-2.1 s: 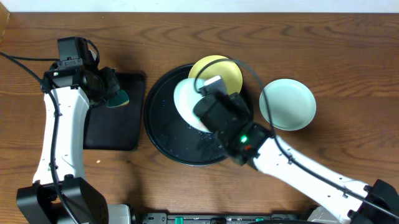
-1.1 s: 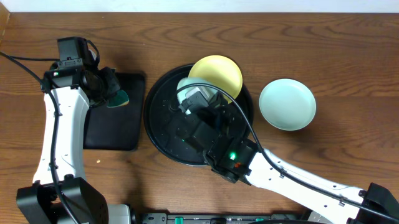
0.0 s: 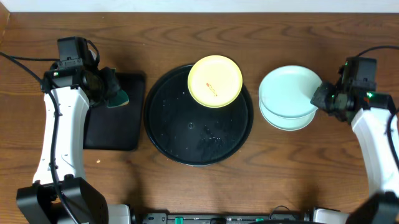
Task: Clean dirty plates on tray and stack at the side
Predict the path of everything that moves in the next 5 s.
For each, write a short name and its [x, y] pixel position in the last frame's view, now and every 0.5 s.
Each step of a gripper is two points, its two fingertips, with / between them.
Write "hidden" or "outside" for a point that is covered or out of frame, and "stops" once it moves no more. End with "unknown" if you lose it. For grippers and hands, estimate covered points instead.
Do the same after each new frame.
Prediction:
light green plate: [291, 92] [285, 102] stops
yellow plate: [215, 82] [215, 82] [215, 82] [215, 82] [215, 82] [213, 85] [202, 102] [199, 109] stops
green and yellow sponge: [117, 92] [117, 92] [117, 92] [117, 92] [117, 92] [117, 92] [119, 92] [144, 93] [176, 103] [196, 112] [195, 111]
robot's left gripper: [110, 89]/[112, 89] [110, 89]/[112, 89] [110, 89]/[112, 88] [110, 89]/[112, 88] [110, 89]/[112, 88] [110, 89]/[112, 88] [111, 91]/[112, 90] [140, 90]/[141, 90] [178, 100]/[179, 100] [191, 113]/[193, 113] [200, 105]/[201, 106]
robot's right gripper: [320, 98]/[320, 98] [313, 109]/[313, 109] [296, 93]/[307, 97] [244, 56]/[260, 51] [235, 68]/[241, 66] [235, 75]/[235, 75] [226, 100]/[226, 100] [224, 104]/[224, 104] stops

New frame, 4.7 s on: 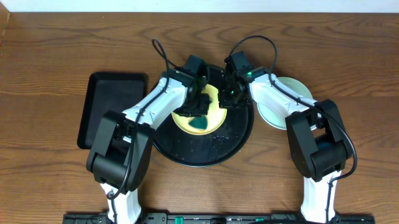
green and yellow sponge: [201, 114] [192, 109] [194, 108] [201, 106] [190, 107] [196, 111] [196, 100] [186, 110] [199, 118] [171, 97] [153, 84]
robot's left gripper: [200, 113]/[202, 113] [191, 101]/[192, 102] [186, 111]/[188, 111] [203, 102]/[204, 102] [180, 103]/[182, 103] [199, 115]/[200, 115] [193, 97]/[194, 97] [182, 110]/[183, 111] [198, 117]/[200, 117] [160, 84]/[161, 84] [151, 81]/[153, 81]
robot's right gripper: [224, 104]/[224, 104] [224, 104]/[224, 104] [223, 104]/[223, 104] [223, 104]/[223, 104] [223, 104]/[223, 104] [223, 104]/[223, 104] [223, 104]/[223, 104] [223, 104]/[223, 104] [223, 104]/[223, 104] [223, 104]/[223, 104] [228, 90]/[228, 90]

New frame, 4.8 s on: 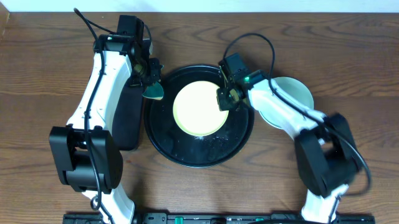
yellow plate: [201, 108] [203, 100] [204, 93] [206, 85] [211, 105] [251, 95] [283, 97] [283, 99] [284, 101] stops
green and yellow sponge: [153, 84] [153, 84] [153, 84] [153, 84] [153, 84] [153, 84] [149, 86] [137, 92] [124, 98] [120, 105] [122, 107]
robot's left gripper: [151, 81]/[153, 81] [151, 81]/[153, 81] [151, 81]/[153, 81] [151, 81]/[153, 81] [151, 81]/[153, 81] [151, 81]/[153, 81] [151, 81]/[153, 81] [141, 82]/[143, 82] [111, 89]/[113, 88] [117, 103]/[121, 103] [113, 110]/[125, 109]
robot's right gripper: [226, 101]/[226, 101] [226, 85]/[226, 85] [228, 80]/[228, 80] [222, 85]/[222, 85] [222, 95]/[222, 95] [289, 88]/[289, 88] [314, 104]/[314, 104] [303, 99]/[323, 105] [288, 79]/[313, 82] [282, 80]/[308, 83] [281, 81]/[306, 83]

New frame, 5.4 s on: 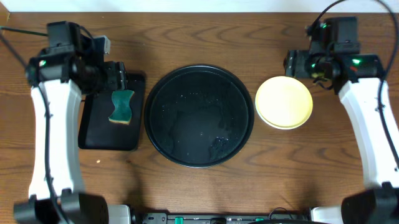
robot's left gripper: [106, 82]/[129, 79] [105, 80]/[130, 77] [105, 80]/[130, 77] [105, 80]/[130, 77] [106, 80]/[130, 77] [106, 80]/[130, 77] [106, 80]/[130, 77] [106, 80]/[130, 78] [113, 68]/[137, 70] [123, 93]/[149, 102] [123, 118]/[149, 126]
robot's right gripper: [285, 62]/[311, 64] [296, 44]/[334, 45] [289, 48]/[326, 43] [292, 63]/[332, 47] [284, 120]/[321, 107] [280, 133]/[314, 122] stops

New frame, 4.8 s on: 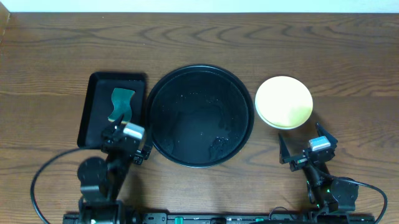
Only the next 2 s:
robot's left gripper: [125, 115]/[151, 125] [123, 124]/[148, 131] [117, 125]/[143, 130] stops

